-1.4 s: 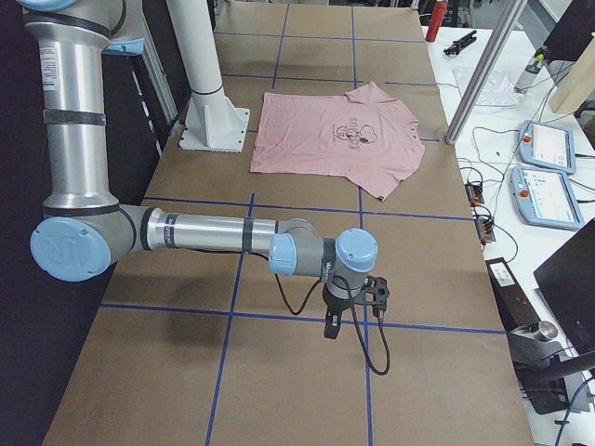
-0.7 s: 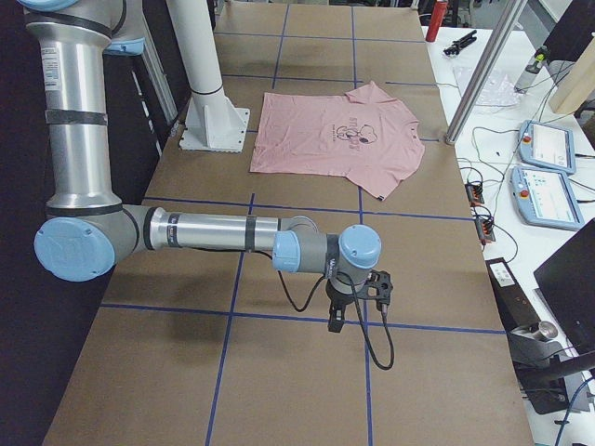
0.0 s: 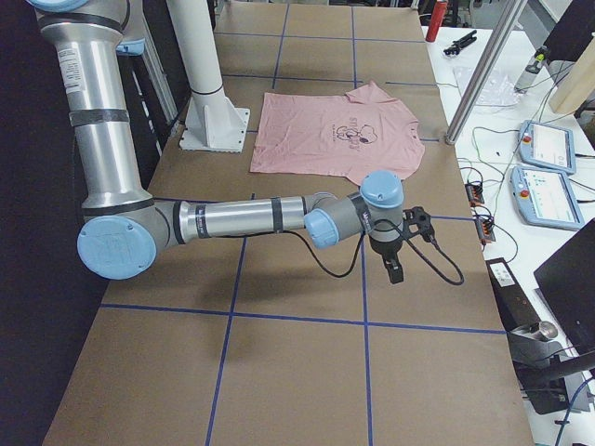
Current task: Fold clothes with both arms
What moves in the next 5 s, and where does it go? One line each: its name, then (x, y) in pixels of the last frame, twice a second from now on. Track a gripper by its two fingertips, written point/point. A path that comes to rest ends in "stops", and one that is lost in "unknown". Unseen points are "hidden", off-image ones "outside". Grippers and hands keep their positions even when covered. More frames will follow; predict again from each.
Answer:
robot's left gripper: outside (390, 8)/(380, 17) (386, 25)/(376, 33) stops
robot's right gripper: (382, 253)/(392, 281) (397, 205)/(406, 230) (395, 180)/(398, 199) (386, 188)/(389, 202) (383, 190)/(385, 202) (382, 192)/(384, 204) (383, 197)/(383, 200) (383, 184)/(383, 185) (378, 159)/(378, 159) (378, 148)/(378, 149) (381, 140)/(381, 148)

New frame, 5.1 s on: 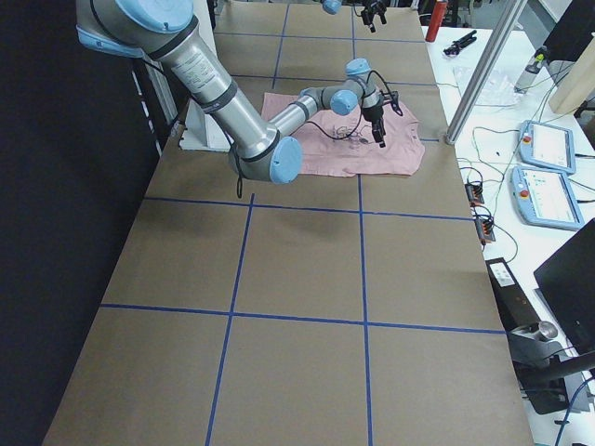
robot's left gripper: (384, 27)/(374, 35) (379, 41)/(373, 47) (372, 67)/(372, 73) (373, 79)/(373, 83) (373, 83)/(373, 88) (373, 84)/(373, 87) (373, 84)/(373, 85) (378, 84)/(378, 84) (381, 96)/(381, 96) (382, 102)/(382, 103) (369, 90)/(368, 99)
robot's right gripper: (383, 138)/(383, 147) (396, 137)/(400, 154) (394, 147)/(400, 166) (394, 148)/(400, 167) (394, 149)/(400, 168) (395, 150)/(400, 169) (394, 151)/(400, 170) (394, 151)/(400, 170) (394, 151)/(400, 170) (394, 151)/(399, 170) (385, 143)/(388, 162)

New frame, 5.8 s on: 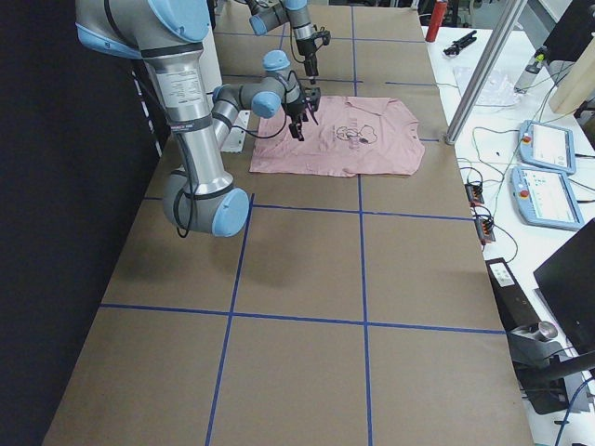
robot's left gripper: (315, 79)/(313, 86) (286, 84)/(284, 92) (272, 91)/(271, 96) (267, 93)/(266, 98) (266, 95)/(266, 98) stops
robot's right gripper: (305, 123)/(301, 141) (277, 127)/(273, 144) (276, 128)/(271, 146) (276, 128)/(271, 146) (276, 128)/(272, 146) (275, 132)/(270, 148) (269, 148)/(265, 160) (265, 158)/(261, 168) (261, 161)/(258, 170) (260, 164)/(257, 173) (259, 165)/(256, 173)

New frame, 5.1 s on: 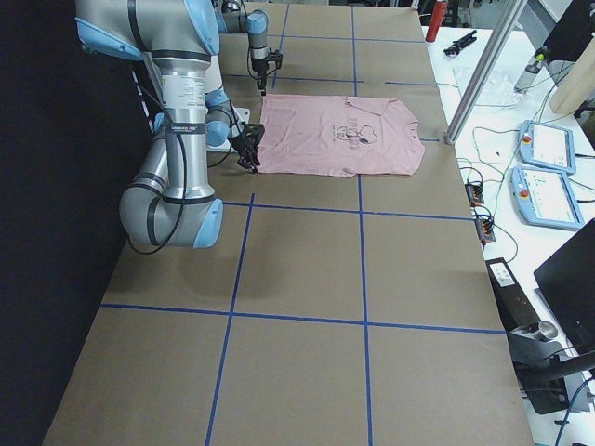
pink T-shirt: (337, 135) (337, 135) (337, 135) (337, 135) (335, 134) (331, 131) (327, 129) (330, 130) (340, 134) (349, 137) (353, 137)
robot's left gripper: (264, 97)/(264, 97) (264, 97)/(264, 97) (264, 98)/(264, 98) (264, 98)/(264, 98) (264, 98)/(263, 98) (262, 97)/(262, 97) (261, 65)/(261, 65) (276, 50)/(276, 51) (316, 57)/(316, 57) (356, 67)/(356, 67) (377, 80)/(377, 80)
robot's right gripper: (259, 165)/(256, 172) (257, 167)/(257, 168) (259, 166)/(257, 171) (259, 168)/(255, 176) (257, 169)/(257, 171) (258, 162)/(257, 162) (253, 128)/(253, 129) (262, 110)/(262, 111) (315, 122)/(315, 123) (365, 140)/(365, 141) (389, 157)/(389, 157)

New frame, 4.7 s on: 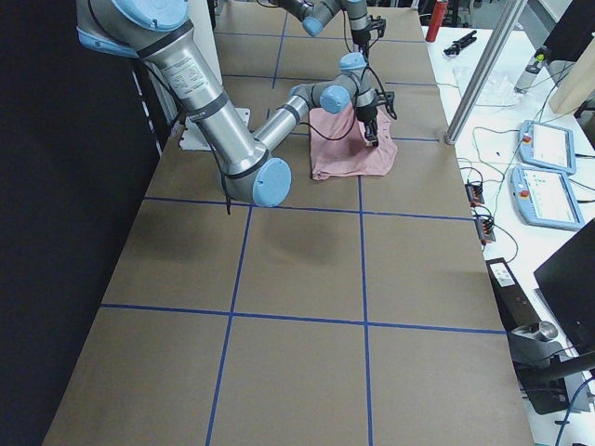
pink T-shirt: (351, 138) (354, 136) (357, 135) (357, 135) (357, 135) (357, 135) (357, 134) (357, 134) (357, 133) (365, 123) (374, 111)
robot's left gripper: (365, 70)/(365, 70) (379, 82)/(379, 82) (381, 84)/(380, 85) (372, 74)/(369, 82) (338, 82)/(335, 90) (323, 93)/(321, 99) (321, 95)/(320, 100) (318, 101)/(318, 101) (322, 96)/(322, 97) (352, 79)/(352, 79) (397, 77)/(397, 77)
robot's right gripper: (375, 145)/(375, 145) (391, 161)/(391, 161) (390, 165)/(390, 167) (386, 152)/(387, 165) (378, 153)/(382, 169) stops

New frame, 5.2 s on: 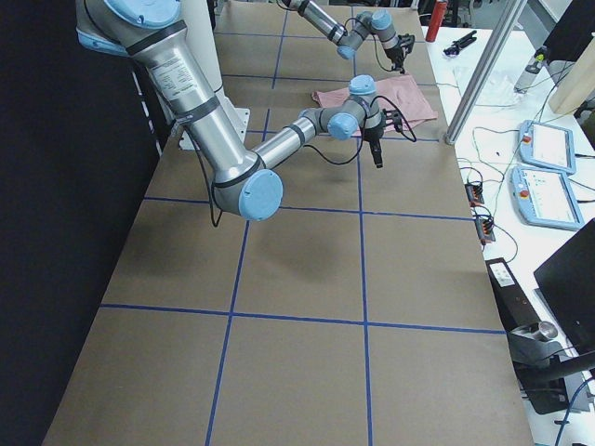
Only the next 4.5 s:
pink T-shirt: (378, 106) (379, 107) (379, 108) (379, 108) (379, 108) (379, 108) (379, 108) (379, 108) (367, 117) (358, 124)
robot's left gripper: (402, 75)/(402, 75) (400, 62)/(396, 70) (398, 57)/(392, 68) (398, 57)/(392, 68) (397, 57)/(391, 68) (397, 57)/(391, 68) (397, 57)/(391, 68) (397, 57)/(391, 68) (396, 59)/(390, 70) (394, 62)/(388, 73)
robot's right gripper: (377, 150)/(380, 167) (375, 129)/(372, 144) (365, 124)/(362, 133) (359, 126)/(357, 134) (355, 129)/(353, 135) (353, 132)/(352, 137) (352, 134)/(352, 135) (352, 131)/(352, 131) (345, 134)/(345, 134) (314, 144)/(314, 144)

